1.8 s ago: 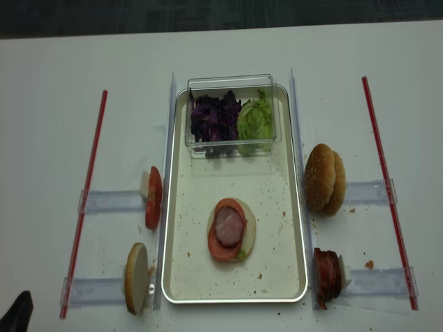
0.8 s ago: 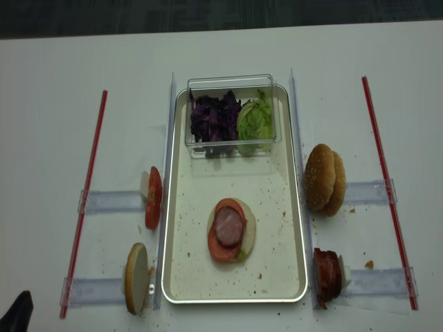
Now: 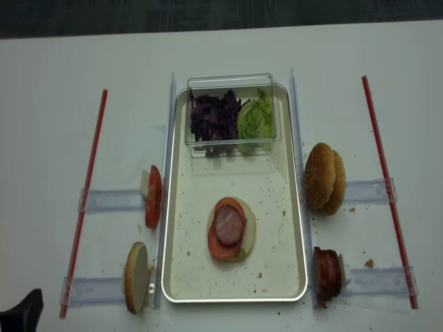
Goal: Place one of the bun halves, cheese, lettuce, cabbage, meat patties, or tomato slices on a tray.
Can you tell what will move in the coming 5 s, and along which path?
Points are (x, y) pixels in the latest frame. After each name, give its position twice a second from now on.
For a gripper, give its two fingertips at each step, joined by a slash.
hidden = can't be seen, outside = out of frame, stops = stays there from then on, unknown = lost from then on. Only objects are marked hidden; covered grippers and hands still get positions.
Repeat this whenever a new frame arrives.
black robot gripper: (0, 291)/(39, 289) (3, 314)/(58, 312) (10, 308)/(64, 306) (34, 221)/(82, 217) (56, 143)/(99, 138) (77, 118)/(117, 113) (124, 116)/(162, 121) (176, 119)/(208, 131) (196, 121)/(220, 131) (199, 124)/(219, 132) (200, 126)/(219, 133)

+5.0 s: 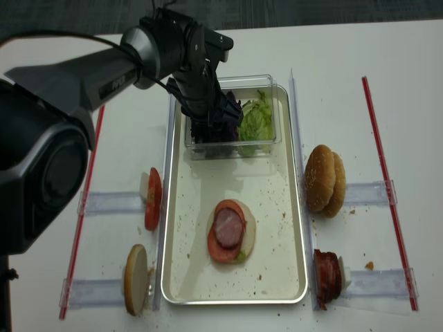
purple cabbage strip: (211, 120) (210, 122) (206, 119) (197, 105) (193, 128) (191, 162) (200, 197) (214, 222) (218, 229) (220, 229) (221, 228)
black robot gripper: (200, 126)/(219, 133) (205, 126)/(214, 130) (204, 119)/(209, 121) (198, 98)/(203, 101) (194, 121)/(200, 124) (191, 155)/(197, 158) (200, 190)/(206, 194) (216, 215)/(222, 218) (222, 224)/(227, 227) (223, 225)/(228, 229) (220, 224)/(231, 231)

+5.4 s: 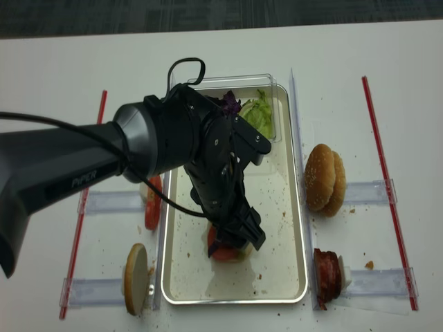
black robot gripper: (217, 223)/(235, 233) (217, 223)/(235, 234) (215, 222)/(237, 234) (213, 217)/(237, 231) (212, 205)/(238, 220) (205, 185)/(233, 201) (103, 133)/(141, 140) (63, 127)/(104, 132) (51, 138)/(93, 142) (21, 217)/(70, 218) (0, 306)/(46, 306)

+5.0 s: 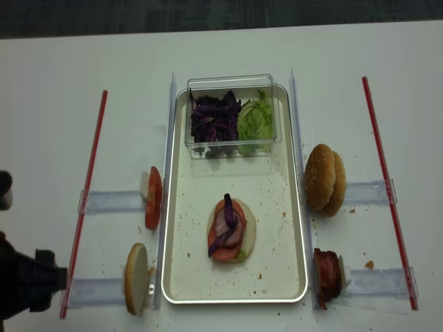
black robot gripper: (0, 306)/(46, 306) (0, 301)/(36, 300) (0, 295)/(26, 293) (0, 295)/(22, 293) stops

